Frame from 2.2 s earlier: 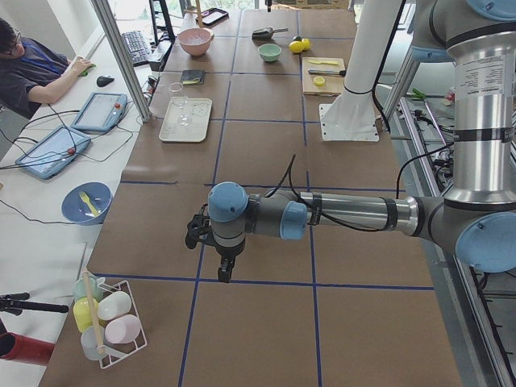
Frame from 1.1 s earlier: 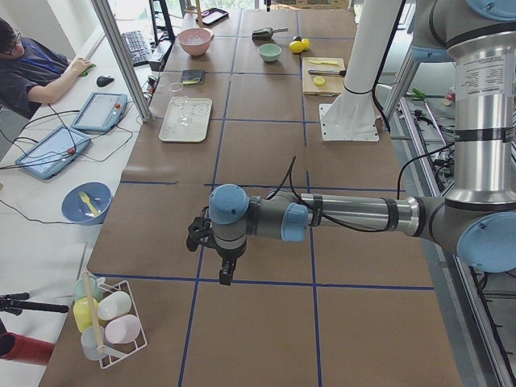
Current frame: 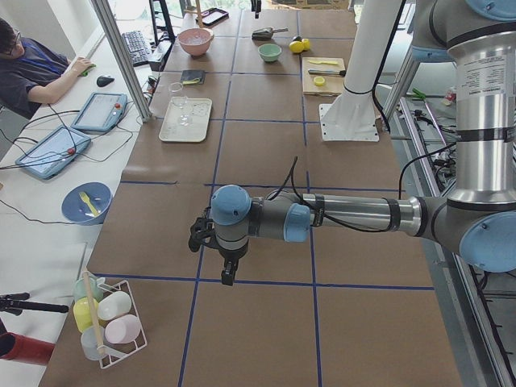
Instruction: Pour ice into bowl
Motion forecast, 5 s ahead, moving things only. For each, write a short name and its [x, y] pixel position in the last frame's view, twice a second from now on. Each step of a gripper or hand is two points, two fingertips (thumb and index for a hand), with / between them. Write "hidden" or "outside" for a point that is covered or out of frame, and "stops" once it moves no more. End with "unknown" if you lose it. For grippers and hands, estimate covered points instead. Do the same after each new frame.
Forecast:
green bowl: [270, 52] [270, 52] [270, 52] [270, 52] [270, 52] [266, 57] [262, 63] [259, 71] [257, 94] [256, 117] [256, 125]
robot's right gripper: [257, 21]/[254, 15] [264, 43]/[261, 35] [269, 49]/[267, 42] [270, 50]/[268, 44] [269, 50]/[268, 47] [268, 47]/[267, 47] [261, 50]/[260, 50] [258, 67]/[258, 67] [262, 92]/[262, 91] [256, 115]/[257, 115] [258, 118]/[258, 118]

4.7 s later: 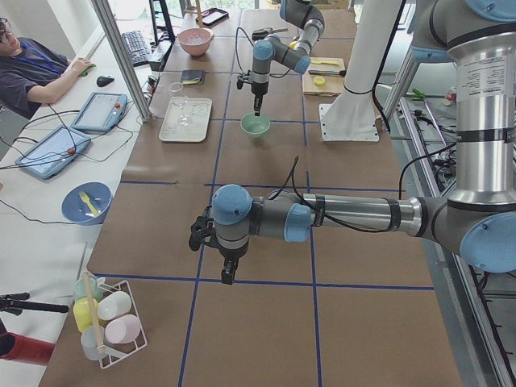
person's hand: [85, 60]/[93, 65] [85, 60]/[93, 65] [49, 48]/[51, 47] [9, 36]/[4, 28] stops
robot's left gripper: [231, 278]/[238, 250] [231, 278]/[238, 250] [230, 278]/[238, 250] [224, 274]/[233, 247] [215, 267]/[227, 241] [197, 249]/[215, 227] [199, 230]/[218, 208] [210, 210]/[225, 189] [218, 208]/[231, 188] [229, 210]/[237, 189] [238, 219]/[243, 198]
robot's right gripper: [257, 117]/[257, 117] [258, 118]/[258, 117] [248, 108]/[250, 102] [239, 68]/[240, 60] [236, 38]/[233, 29] [244, 23]/[242, 15] [253, 16]/[251, 9] [255, 15]/[253, 8] [259, 14]/[257, 8] stops

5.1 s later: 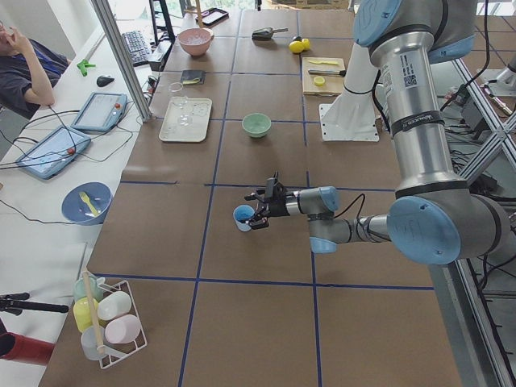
light blue cup: [244, 218] [244, 218] [244, 218] [244, 218] [244, 218] [243, 218] [240, 218] [237, 218] [237, 214] [236, 206] [235, 183]
robot's left gripper: [240, 220]/[245, 199] [245, 223]/[249, 202] [247, 224]/[251, 204] [246, 227]/[250, 208] [246, 230]/[250, 211] [243, 234]/[247, 215] [238, 232]/[242, 213] [234, 233]/[237, 215] [232, 230]/[235, 214] [231, 221]/[234, 207] [229, 203]/[235, 193]

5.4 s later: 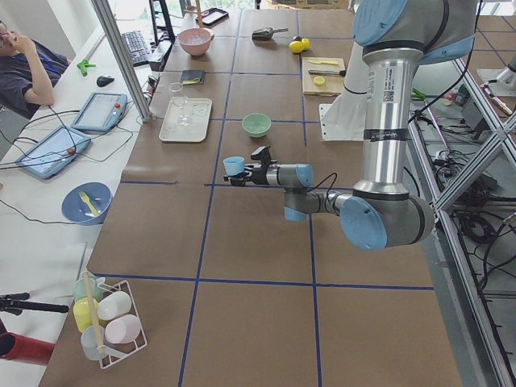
light blue cup: [234, 167] [232, 136] [234, 129] [240, 125] [244, 123] [244, 123] [243, 122] [243, 120] [242, 117] [240, 122] [237, 129]
robot's left gripper: [224, 175]/[232, 169] [221, 144]/[229, 140] [223, 135]/[232, 136] [233, 123]/[240, 130] [236, 117]/[241, 128] [236, 118]/[240, 130] [237, 117]/[240, 131] [237, 116]/[239, 129] [235, 110]/[239, 123] [227, 119]/[235, 126] [225, 136]/[235, 136]

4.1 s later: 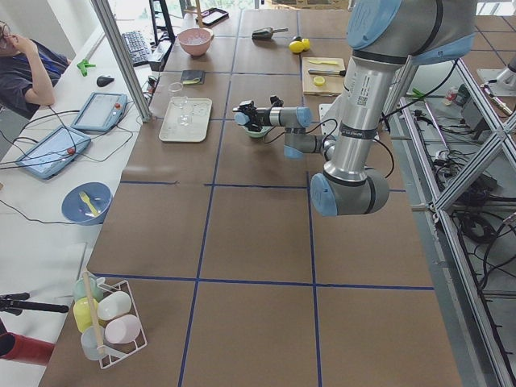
light blue cup: [242, 117] [239, 124] [236, 131] [234, 149] [234, 176] [234, 196] [236, 205] [239, 208] [243, 210] stops
person's hand: [9, 41]/[4, 36] [11, 42]/[6, 37] [12, 42]/[9, 38] [14, 43]/[11, 38] [15, 43]/[12, 38] [17, 44]/[14, 38] stops
robot's left gripper: [234, 111]/[238, 123] [226, 124]/[235, 129] [224, 138]/[234, 137] [231, 161]/[239, 150] [233, 190]/[238, 176] [227, 211]/[229, 196] [233, 219]/[235, 204] [237, 223]/[238, 208] [239, 223]/[241, 209] stops

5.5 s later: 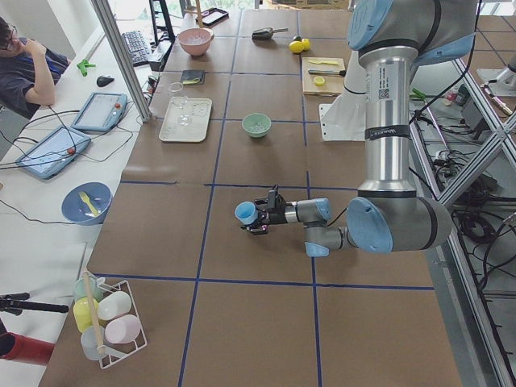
robot's left gripper: [241, 226]/[243, 210] [241, 226]/[245, 207] [242, 226]/[245, 206] [242, 227]/[245, 207] [241, 226]/[245, 206] [242, 228]/[246, 207] [243, 221]/[247, 200] [243, 213]/[248, 193] [239, 200]/[249, 182] [218, 201]/[231, 187] [187, 215]/[205, 203]

